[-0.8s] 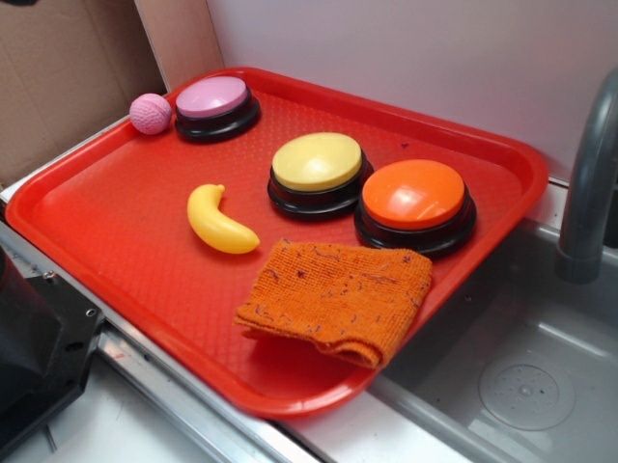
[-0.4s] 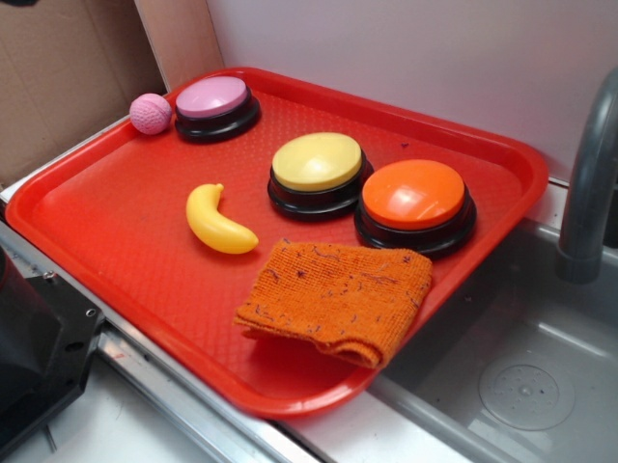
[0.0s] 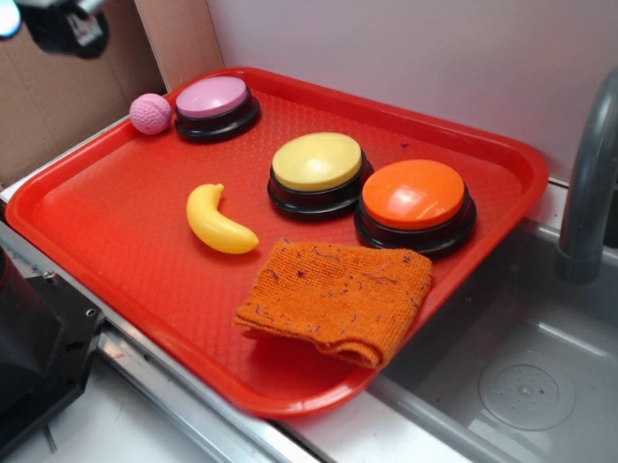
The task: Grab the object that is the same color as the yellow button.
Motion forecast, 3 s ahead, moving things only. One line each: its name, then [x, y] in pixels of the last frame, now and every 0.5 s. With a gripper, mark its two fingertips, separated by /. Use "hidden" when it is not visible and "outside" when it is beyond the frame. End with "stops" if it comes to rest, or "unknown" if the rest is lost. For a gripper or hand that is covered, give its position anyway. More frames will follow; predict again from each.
yellow toy banana: [216, 224] [216, 224] [210, 223] [199, 230] [186, 235] [163, 216] [141, 175]
robot's right gripper: [19, 40]/[87, 51] [91, 139]/[175, 136] [134, 211]/[214, 198] [149, 244]/[222, 218] [159, 252]/[220, 228] [158, 222]/[202, 215] [130, 131]/[173, 138]

